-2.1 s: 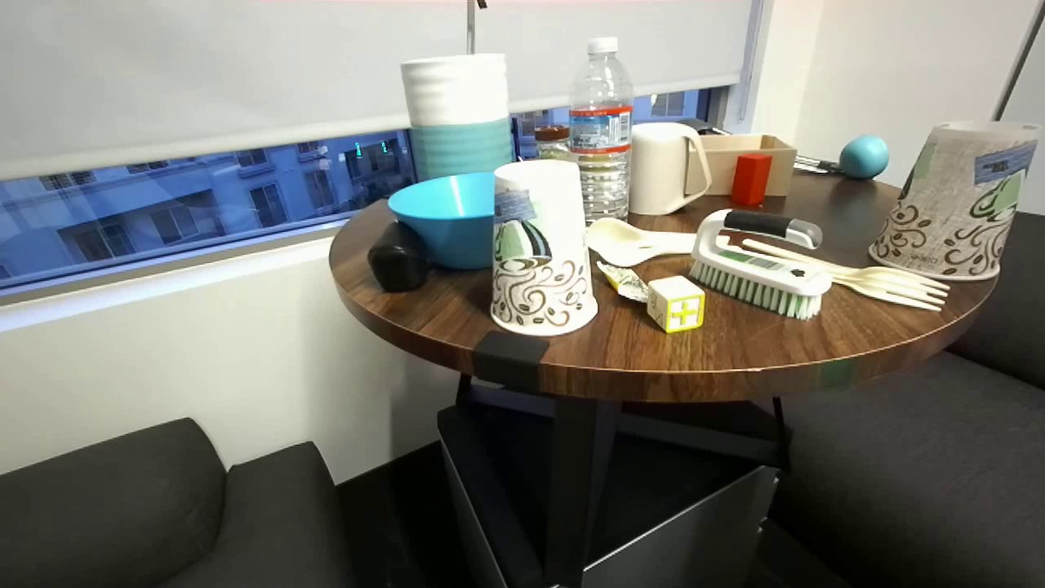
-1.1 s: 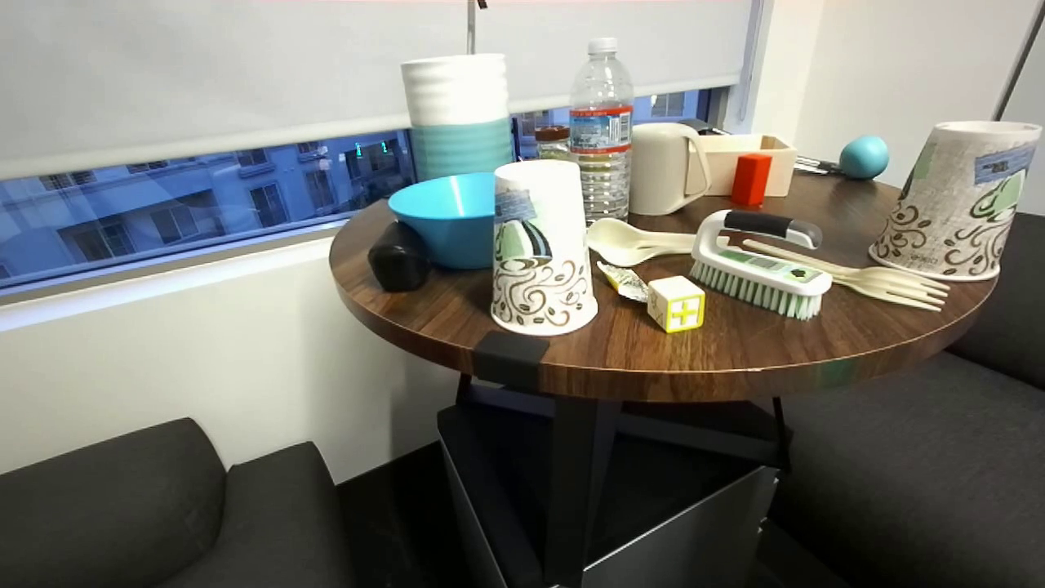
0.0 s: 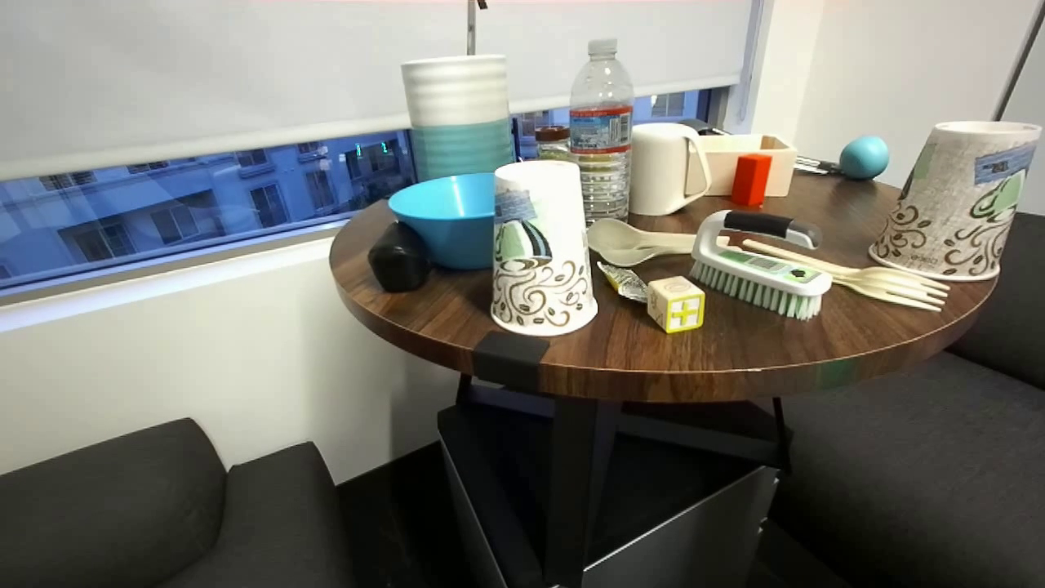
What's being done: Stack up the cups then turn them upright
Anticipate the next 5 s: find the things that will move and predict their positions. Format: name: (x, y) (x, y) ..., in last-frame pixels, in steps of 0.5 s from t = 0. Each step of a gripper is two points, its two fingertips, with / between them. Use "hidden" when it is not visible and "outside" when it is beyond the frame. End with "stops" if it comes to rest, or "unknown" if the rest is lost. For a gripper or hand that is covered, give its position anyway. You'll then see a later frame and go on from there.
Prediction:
patterned paper cup: (542, 250) (542, 250) (542, 250) (542, 250) (542, 250) (542, 250) (543, 249) (551, 234) (629, 142) (778, 35) (835, 11)
gripper: outside (699, 44)/(728, 66) (633, 105)/(621, 122) (573, 135)/(543, 155) (555, 161)/(522, 185) (553, 178)/(525, 202) (551, 186)/(529, 206) (555, 178)/(533, 195) (613, 87)/(598, 97) outside outside

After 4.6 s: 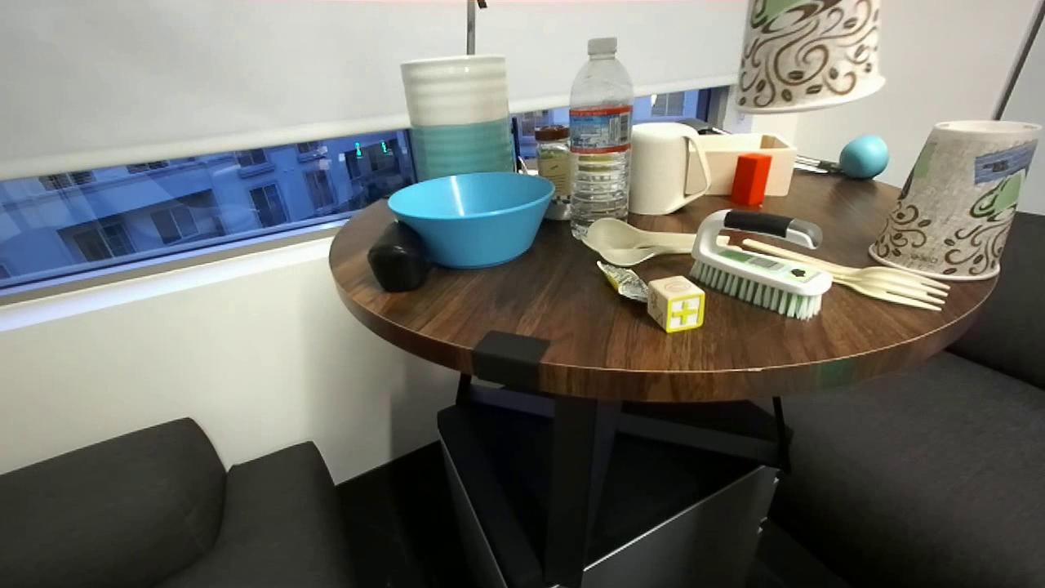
patterned paper cup: (813, 13) (841, 10) (891, 23) (942, 37) (979, 45) (977, 37) (996, 33) (987, 57) (930, 111) (877, 139) (853, 151)
patterned paper cup: (955, 201) (955, 201) (956, 201) (958, 201) (958, 200) (955, 196) (954, 194) (942, 193) (906, 188) (866, 182) (847, 179)
gripper: outside outside outside outside outside outside outside outside (986, 64)/(940, 65) (913, 96)/(869, 97) (870, 105)/(833, 108)

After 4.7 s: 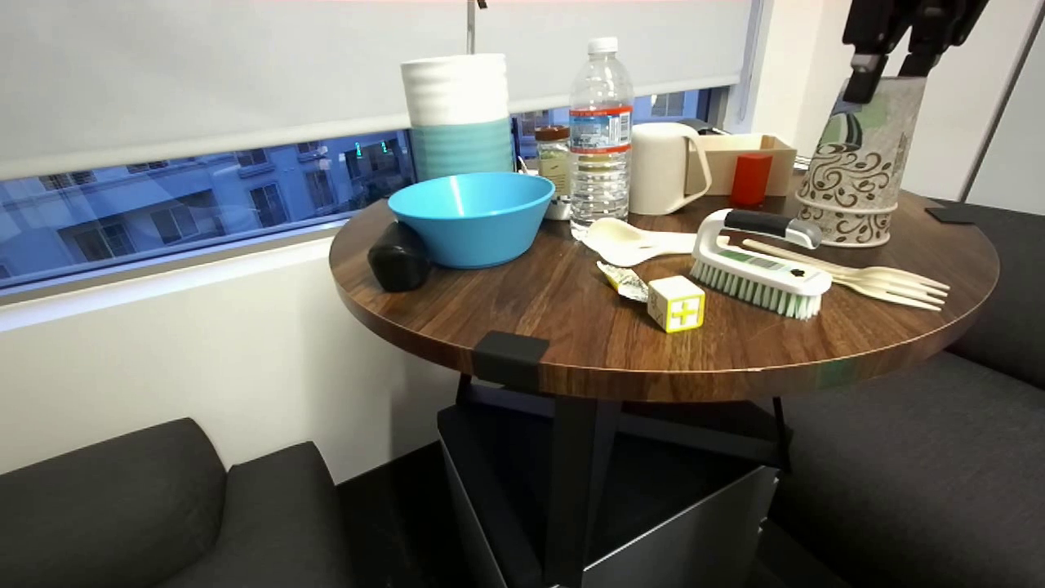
patterned paper cup: (860, 145) (850, 154) (839, 162) (829, 170) (829, 170) (829, 170) (829, 170) (829, 170) (829, 170) (831, 171) (823, 163)
patterned paper cup: (852, 180) (844, 179) (836, 179) (828, 178) (828, 178) (828, 178) (828, 178) (828, 178) (828, 178) (829, 179) (821, 171)
gripper: (898, 100)/(856, 103) (860, 107)/(824, 110) (886, 67)/(834, 67) (949, 66)/(880, 45) (917, 79)/(842, 52) (943, 87)/(854, 66) (959, 94)/(847, 78) (919, 104)/(807, 96) (907, 108)/(798, 105) (898, 120)/(797, 119) (879, 123)/(803, 122)

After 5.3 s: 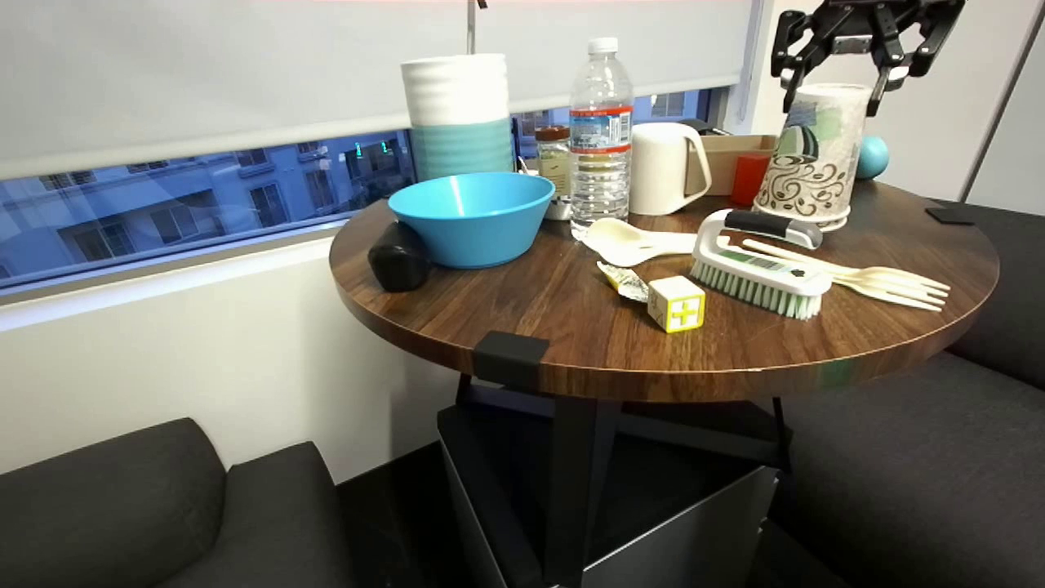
patterned paper cup: (813, 154) (826, 154) (839, 155) (848, 167) (849, 201) (868, 205) (859, 203) (858, 203) (840, 200) (822, 180) (840, 147)
patterned paper cup: (812, 162) (826, 160) (841, 159) (852, 168) (856, 198) (874, 201) (865, 200) (865, 200) (845, 196) (827, 175) (845, 140)
gripper: (867, 110)/(791, 108) (843, 103)/(771, 102) (872, 125)/(798, 126) (892, 131)/(794, 133) (908, 116)/(807, 116) (969, 145)/(861, 147) (990, 164)/(874, 171) (955, 188)/(861, 193) (912, 192)/(878, 193) (891, 177)/(887, 177) (905, 127)/(901, 127)

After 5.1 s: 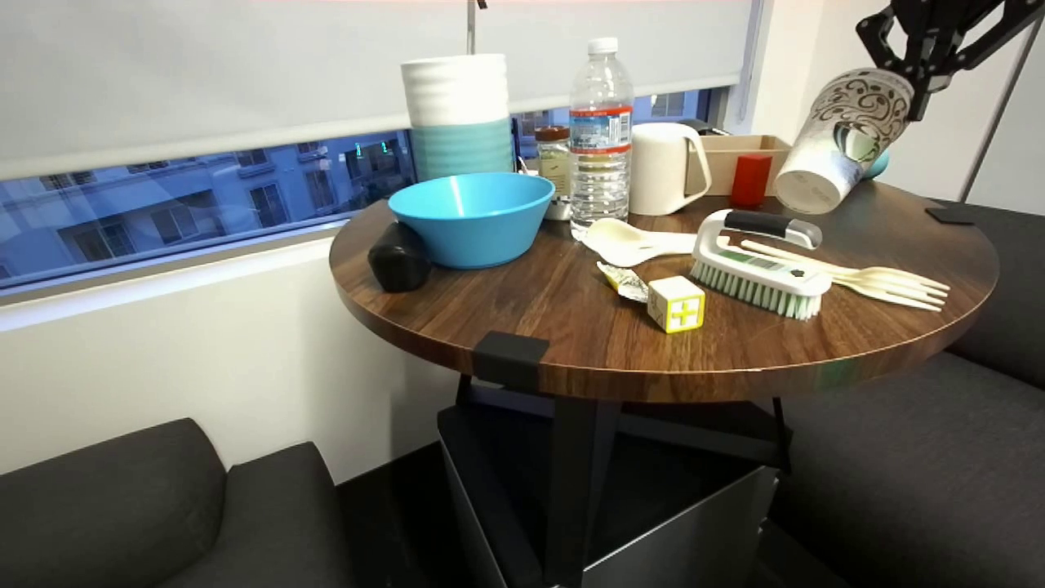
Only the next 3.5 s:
patterned paper cup: (843, 142) (852, 132) (832, 138) (813, 147) (794, 156) (789, 160) stops
patterned paper cup: (847, 136) (855, 125) (833, 132) (814, 140) (795, 148) (791, 152) stops
gripper: (909, 120)/(904, 120) (917, 92)/(912, 92) (878, 90)/(874, 90) (839, 79)/(835, 79) (838, 95)/(834, 95) (870, 85)/(824, 86) (939, 30)/(848, 15) (966, 8)/outside

